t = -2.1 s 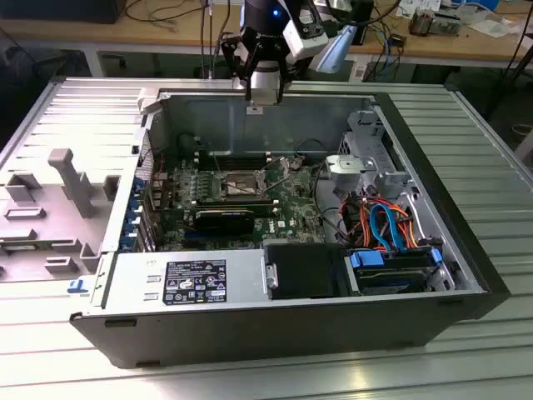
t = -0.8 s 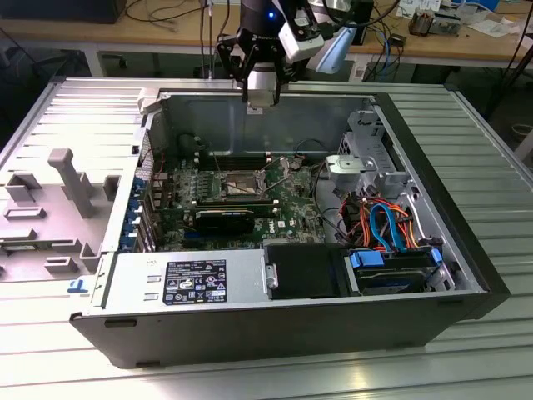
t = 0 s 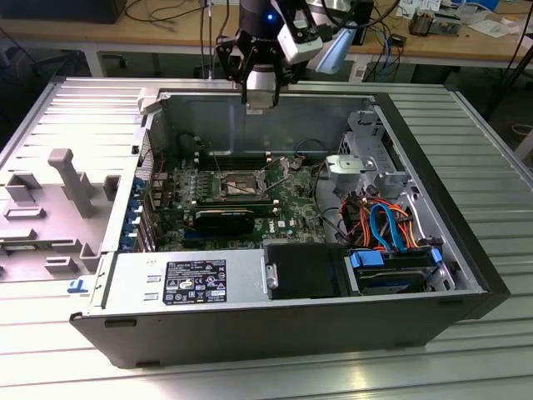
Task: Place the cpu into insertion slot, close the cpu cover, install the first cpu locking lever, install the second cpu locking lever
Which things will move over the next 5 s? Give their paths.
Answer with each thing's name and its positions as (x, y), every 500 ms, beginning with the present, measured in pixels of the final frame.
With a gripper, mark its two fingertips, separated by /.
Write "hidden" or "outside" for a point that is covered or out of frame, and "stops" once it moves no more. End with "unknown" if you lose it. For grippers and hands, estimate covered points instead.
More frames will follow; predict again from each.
gripper: (273, 102)/(246, 101) (272, 103)/(246, 102) (272, 104)/(245, 103) (272, 106)/(245, 105) (272, 107)/(245, 105) (272, 107)/(245, 106) (272, 108)/(245, 107) (272, 109)/(245, 108) stops

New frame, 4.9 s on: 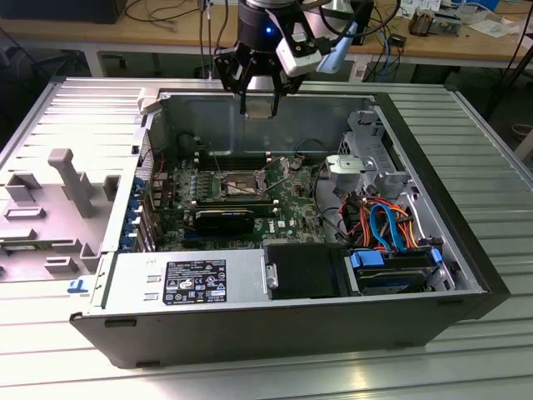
square silver cpu: (258, 110) (258, 112) (258, 114) (258, 115) (258, 117) (258, 118) (258, 119) (258, 120) (258, 122) stops
gripper: (272, 112)/(245, 111) (271, 115)/(245, 114) (271, 116)/(245, 115) (271, 117)/(245, 116) (271, 118)/(245, 117) (271, 119)/(245, 118) (271, 120)/(245, 119) (271, 121)/(245, 121) stops

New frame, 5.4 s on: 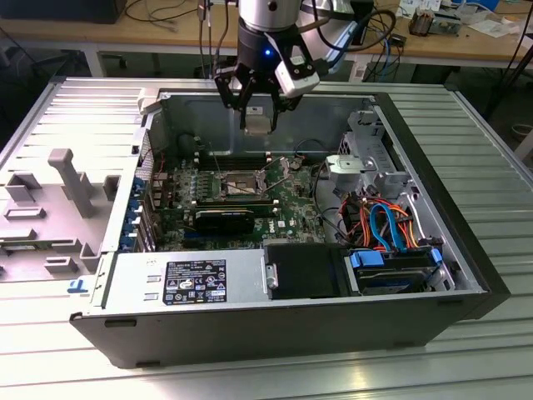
square silver cpu: (258, 126) (258, 127) (258, 129) (257, 130) (257, 131) (257, 132) (257, 134) (256, 135) (256, 136) stops
gripper: (271, 126)/(245, 125) (271, 128)/(245, 127) (271, 130)/(245, 129) (270, 131)/(244, 131) (270, 132)/(244, 132) (270, 133)/(244, 133) (270, 134)/(244, 133) (269, 135)/(243, 134) (269, 136)/(243, 135) stops

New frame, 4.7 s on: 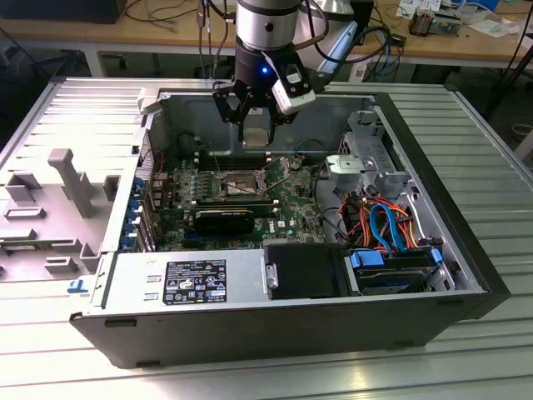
square silver cpu: (256, 138) (256, 140) (256, 141) (256, 143) (256, 144) (255, 145) (255, 147) stops
gripper: (268, 139)/(243, 138) (268, 140)/(243, 140) (268, 142)/(243, 141) (268, 143)/(243, 143) (268, 145)/(242, 144) (268, 146)/(242, 145) stops

